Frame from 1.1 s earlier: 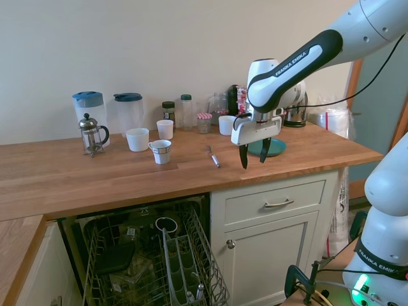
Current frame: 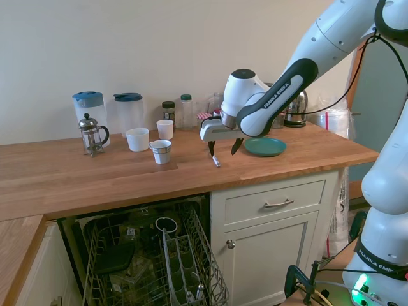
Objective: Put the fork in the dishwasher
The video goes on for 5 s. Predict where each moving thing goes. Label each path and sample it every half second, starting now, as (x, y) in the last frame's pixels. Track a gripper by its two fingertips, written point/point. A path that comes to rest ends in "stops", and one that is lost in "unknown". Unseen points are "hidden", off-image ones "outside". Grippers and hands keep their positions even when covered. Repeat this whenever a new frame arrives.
fork with white handle: (214, 157) (214, 157) (214, 157) (213, 158) (210, 158) (208, 159) (209, 163) (214, 181) (213, 211) (205, 225) (198, 234)
robot gripper: (212, 157)/(232, 155) (208, 161)/(228, 159) (206, 164)/(224, 163) (206, 164)/(219, 163) (208, 164)/(214, 163) (209, 164)/(213, 164) (213, 163)/(217, 162) (219, 173)/(222, 171) (216, 202)/(220, 200) (205, 219)/(209, 217) (197, 228)/(201, 226)

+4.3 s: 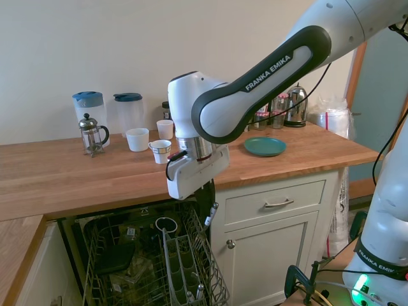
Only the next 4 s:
fork with white handle: (207, 222) (200, 231) (194, 240) (188, 247) (185, 245) (183, 246) (185, 253) (187, 261) (187, 261)
robot gripper: (208, 215)/(212, 214) (200, 225)/(203, 223) (191, 234)/(195, 232) (184, 241)/(188, 239) (180, 241)/(184, 238) (178, 243)/(182, 240) (176, 249)/(185, 242) (173, 244)/(188, 232) (170, 231)/(186, 219)

